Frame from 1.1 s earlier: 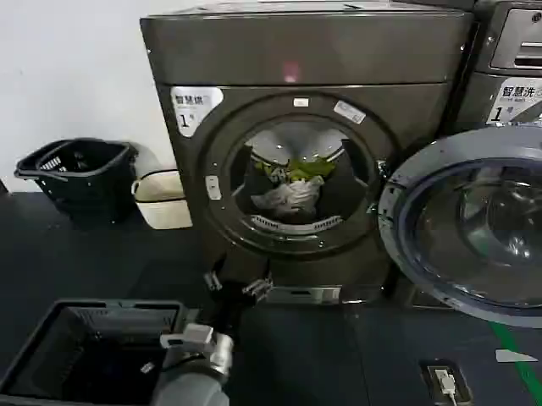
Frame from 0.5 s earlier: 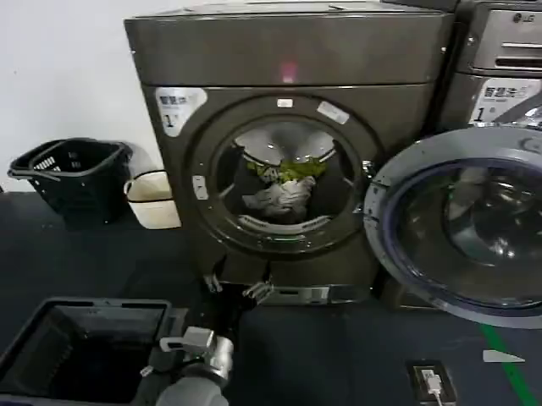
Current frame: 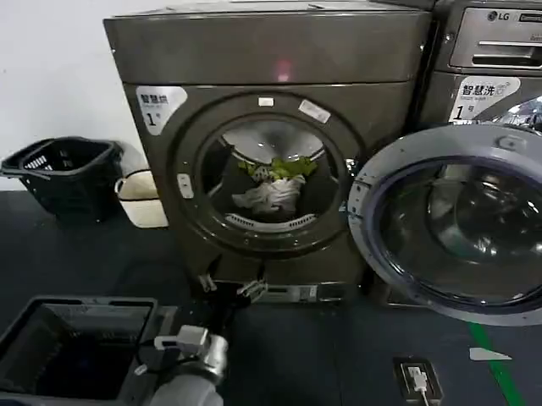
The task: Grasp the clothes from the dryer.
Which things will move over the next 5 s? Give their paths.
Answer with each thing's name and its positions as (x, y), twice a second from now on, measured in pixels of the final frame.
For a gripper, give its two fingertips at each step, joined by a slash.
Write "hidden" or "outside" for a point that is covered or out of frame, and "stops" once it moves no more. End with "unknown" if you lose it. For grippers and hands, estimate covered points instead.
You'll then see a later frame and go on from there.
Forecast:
light grey garment: (271, 195) (254, 197) (241, 195) (244, 197) (243, 204) (241, 213) (241, 223) (240, 233) (238, 246) (237, 263) (237, 273)
robot gripper: (220, 255)/(263, 260) (221, 253)/(264, 258) (215, 251)/(259, 255) (207, 251)/(251, 256) (206, 248)/(249, 253) (202, 250)/(247, 254) (202, 251)/(247, 254) (202, 251)/(247, 255) (201, 251)/(246, 255) (200, 249)/(244, 253) (203, 238)/(244, 243)

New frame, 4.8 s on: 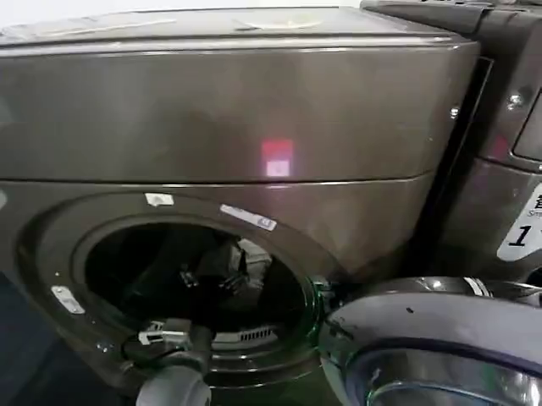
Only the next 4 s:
light grey garment: (237, 273) (237, 273) (237, 272) (237, 273) (238, 274) (239, 271) (235, 250) hidden hidden
robot gripper: (199, 246)/(240, 251) (210, 226)/(249, 232) (222, 217)/(257, 228) (221, 229)/(252, 244) (227, 239)/(247, 247) (231, 240)/(244, 245) (227, 223)/(251, 231) (219, 214)/(253, 226) (212, 215)/(250, 229)

